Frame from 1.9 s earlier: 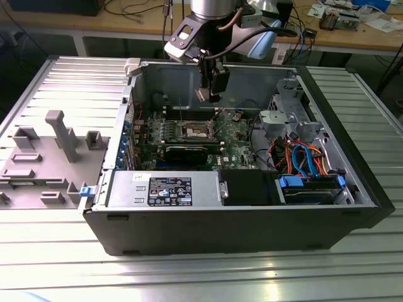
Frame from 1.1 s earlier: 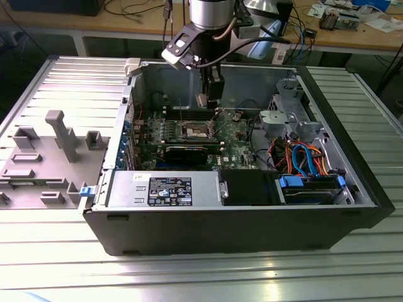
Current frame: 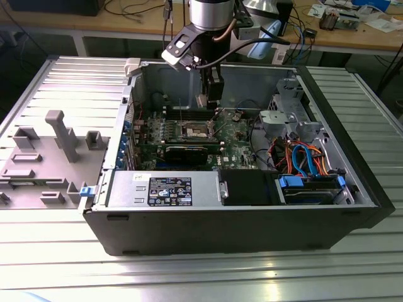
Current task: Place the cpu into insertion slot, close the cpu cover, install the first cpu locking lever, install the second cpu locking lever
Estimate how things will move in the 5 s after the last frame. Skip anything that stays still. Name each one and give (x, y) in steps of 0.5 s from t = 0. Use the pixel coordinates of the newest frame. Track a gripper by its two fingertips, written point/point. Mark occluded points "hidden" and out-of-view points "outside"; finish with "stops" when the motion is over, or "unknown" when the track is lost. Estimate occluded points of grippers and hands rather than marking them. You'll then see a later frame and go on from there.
silver CPU chip: (207, 101) (207, 101) (207, 101) (207, 104) (207, 105) (207, 105) (207, 105) (207, 107) (207, 108) stops
gripper: (210, 108)/(207, 96) (210, 108)/(207, 96) (210, 109)/(207, 96) (209, 112)/(207, 99) (209, 112)/(207, 100) (209, 112)/(207, 100) (209, 112)/(207, 100) (208, 114)/(207, 102) (208, 116)/(207, 103) stops

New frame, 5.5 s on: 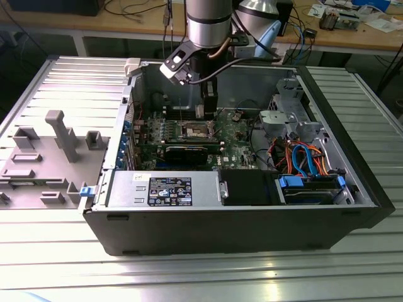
silver CPU chip: (207, 111) (206, 112) (205, 112) (205, 113) (204, 114) (203, 114) (202, 115) (201, 116) stops
gripper: (208, 118)/(206, 106) (207, 119)/(206, 107) (207, 119)/(205, 107) (207, 119)/(205, 107) (207, 119)/(205, 107) (204, 121)/(203, 109) (202, 123)/(201, 111) (202, 125)/(200, 113) stops

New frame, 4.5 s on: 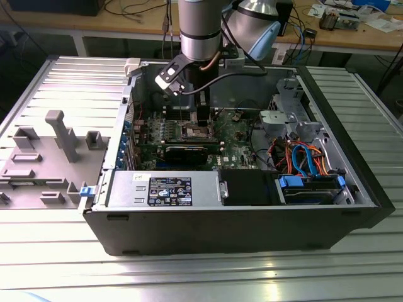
silver CPU chip: (201, 118) (201, 119) (200, 123) (199, 126) (198, 128) stops
gripper: (202, 125)/(200, 113) (202, 126)/(200, 114) (201, 130)/(200, 118) (200, 133)/(198, 121) (198, 134)/(197, 122) stops

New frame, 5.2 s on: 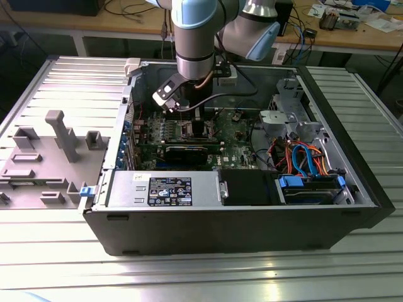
gripper: (197, 136)/(197, 124) (197, 136)/(197, 124) (197, 136)/(197, 125) (197, 137)/(197, 124) (197, 136)/(197, 122) (198, 133)/(197, 119) (197, 131)/(197, 117) (197, 128)/(197, 121) (197, 125)/(197, 124) stops

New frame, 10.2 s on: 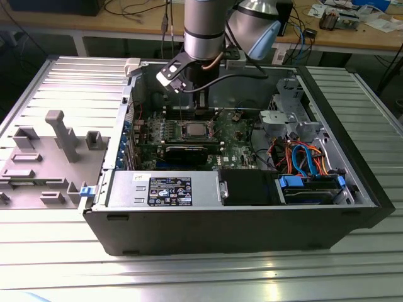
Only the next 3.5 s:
gripper: (198, 119)/(198, 118) (199, 118)/(199, 118) (199, 115)/(199, 115) (199, 114)/(199, 114) (201, 114)/(201, 114) stops

